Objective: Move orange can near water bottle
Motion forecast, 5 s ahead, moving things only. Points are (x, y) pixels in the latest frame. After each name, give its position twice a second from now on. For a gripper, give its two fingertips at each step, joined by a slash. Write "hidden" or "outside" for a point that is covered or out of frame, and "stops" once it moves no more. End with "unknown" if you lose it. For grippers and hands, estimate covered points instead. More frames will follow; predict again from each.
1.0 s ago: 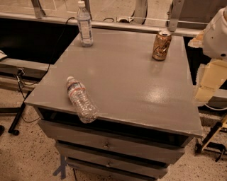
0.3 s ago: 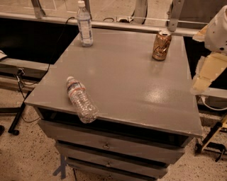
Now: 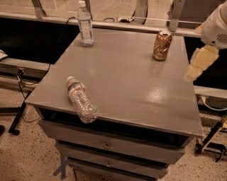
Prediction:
orange can: (162, 46) (162, 46) (162, 46) (162, 46) (162, 46) (162, 42) (161, 38) (159, 37) (153, 41) (133, 55) (119, 58)
robot gripper: (187, 78)/(195, 31) (178, 68)/(195, 29) (168, 62)/(190, 30) (159, 58)/(180, 33) (149, 57)/(168, 35) (151, 51)/(165, 33) (152, 45)/(162, 31) (151, 43)/(158, 32) (146, 47)/(152, 36) (126, 61)/(133, 49) (112, 65)/(120, 52)

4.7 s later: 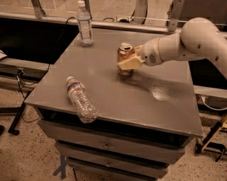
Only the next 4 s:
orange can: (126, 59) (116, 58) (109, 58) (104, 64) (101, 67) (99, 70) (100, 72) stops
robot gripper: (119, 65)/(126, 53) (109, 64)/(116, 52) (101, 65)/(110, 52) (96, 70)/(105, 57) (93, 74)/(101, 60) (92, 77)/(100, 61) (92, 83)/(103, 59) (107, 75)/(120, 44) (131, 55)/(148, 19)

